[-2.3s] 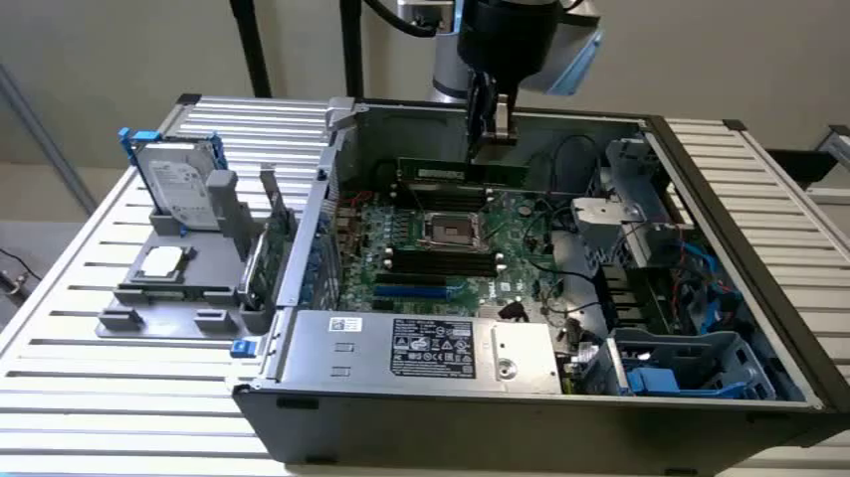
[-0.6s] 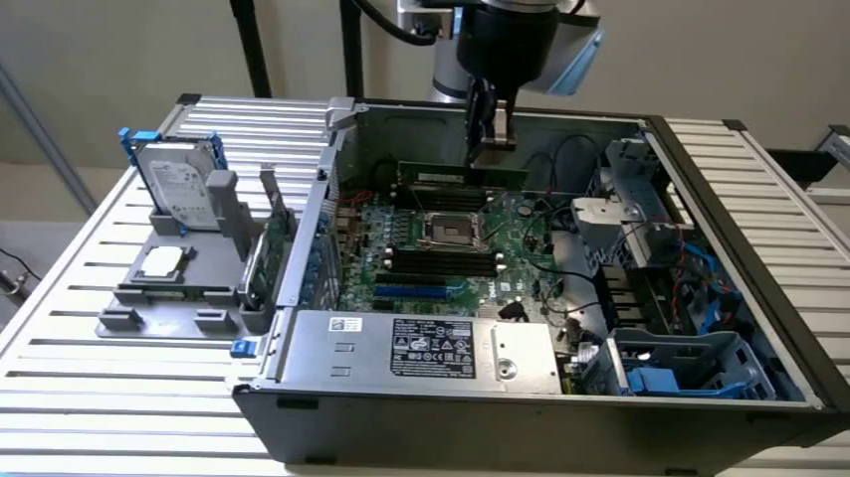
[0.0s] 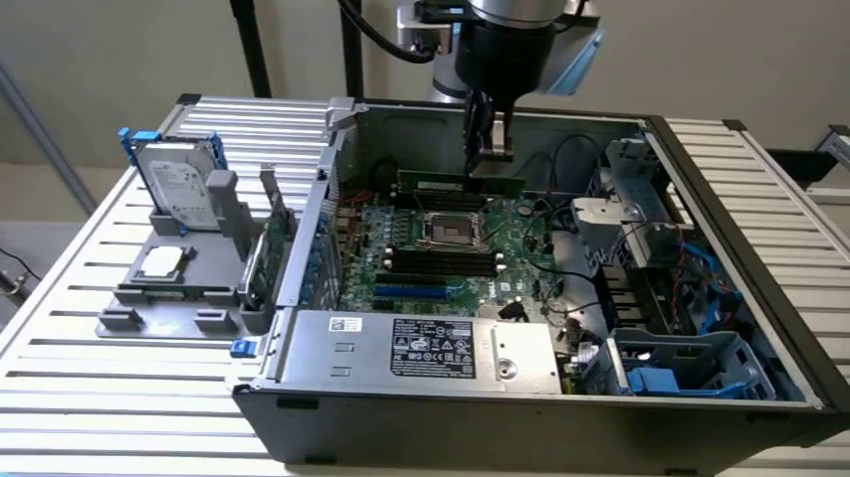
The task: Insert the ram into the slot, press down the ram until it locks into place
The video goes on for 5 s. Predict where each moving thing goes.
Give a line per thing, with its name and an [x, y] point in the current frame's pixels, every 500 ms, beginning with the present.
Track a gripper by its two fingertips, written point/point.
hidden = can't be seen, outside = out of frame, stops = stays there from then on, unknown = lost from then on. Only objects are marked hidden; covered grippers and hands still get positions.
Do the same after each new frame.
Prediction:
green RAM stick: [461, 184] [460, 191] [459, 198] [457, 205] [456, 211] [455, 217] [455, 223] [454, 229] [452, 235] [450, 241] [447, 246]
gripper: [476, 172]/[476, 174] [475, 178]/[475, 180] [473, 184]/[473, 186] [472, 190]/[472, 192] [470, 196]/[471, 198] [469, 203]/[469, 205] [468, 209]/[468, 211] [466, 215]/[466, 217] [464, 220]/[465, 222] [462, 225]/[463, 227] [460, 230]/[460, 232]

